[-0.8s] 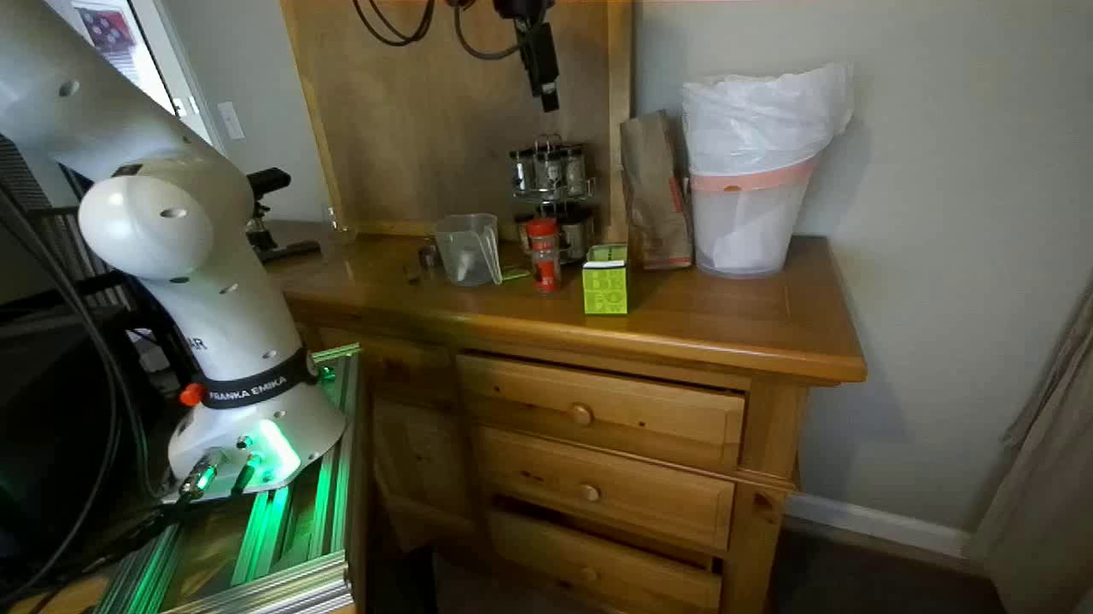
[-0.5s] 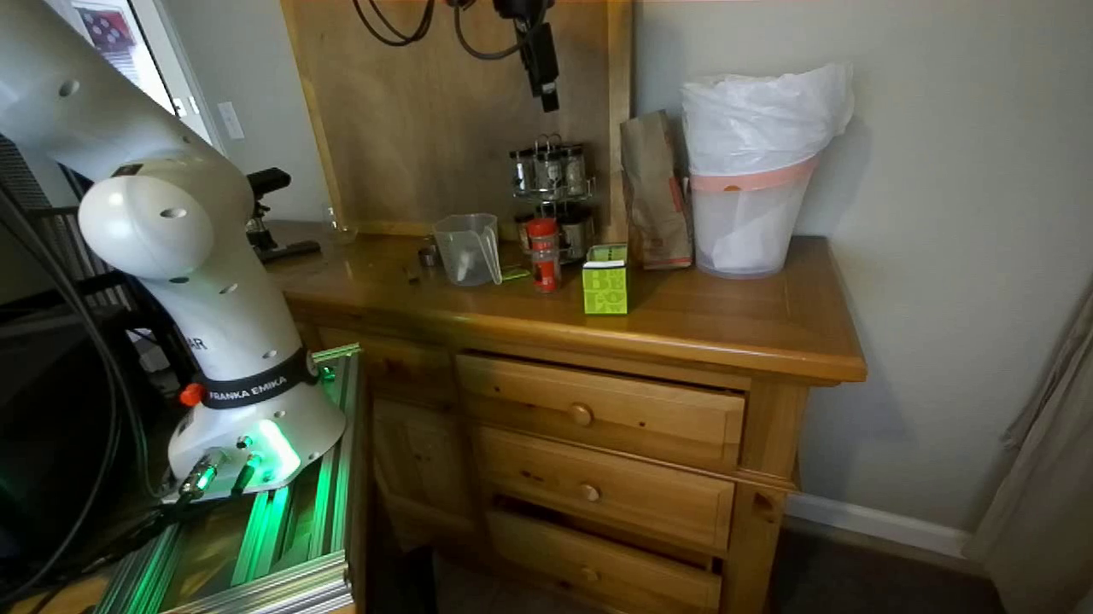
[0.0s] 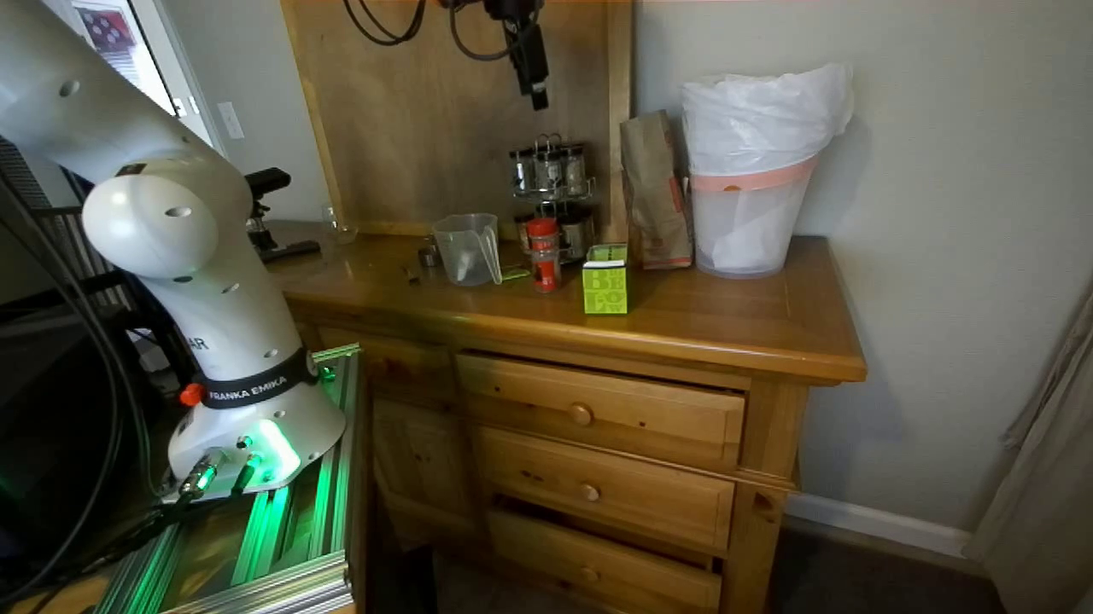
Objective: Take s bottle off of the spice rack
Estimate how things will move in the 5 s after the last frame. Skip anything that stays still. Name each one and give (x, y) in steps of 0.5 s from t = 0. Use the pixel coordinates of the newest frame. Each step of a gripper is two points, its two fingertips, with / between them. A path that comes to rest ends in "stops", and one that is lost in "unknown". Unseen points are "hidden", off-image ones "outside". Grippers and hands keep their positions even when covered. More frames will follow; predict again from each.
small glass spice bottle: (523, 171) (523, 171) (523, 171) (523, 171) (523, 171) (523, 171) (523, 171) (523, 171) (523, 171) (518, 156) (484, 159)
gripper: (542, 108)/(530, 95) (508, 109)/(493, 100) (488, 110)/(480, 106) (488, 112)/(483, 110) (485, 139)/(467, 136) (512, 149)/(490, 146) (521, 151)/(498, 148) (529, 161)/(508, 157) (526, 161)/(513, 159) (522, 144)/(509, 143) (491, 129)/(478, 130)

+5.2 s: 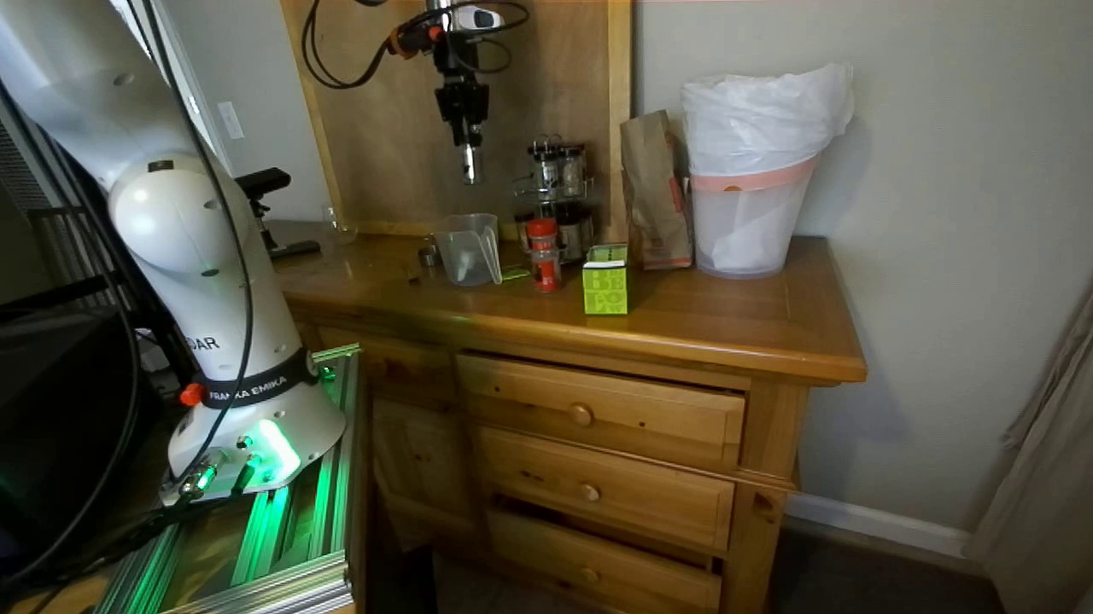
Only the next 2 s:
small glass spice bottle: (470, 160) (453, 203) (456, 223) (461, 243) (463, 259)
gripper: (475, 147)/(462, 147) (460, 192)/(446, 186) (463, 212)/(450, 205) (466, 231)/(453, 224) (469, 234)/(449, 222)

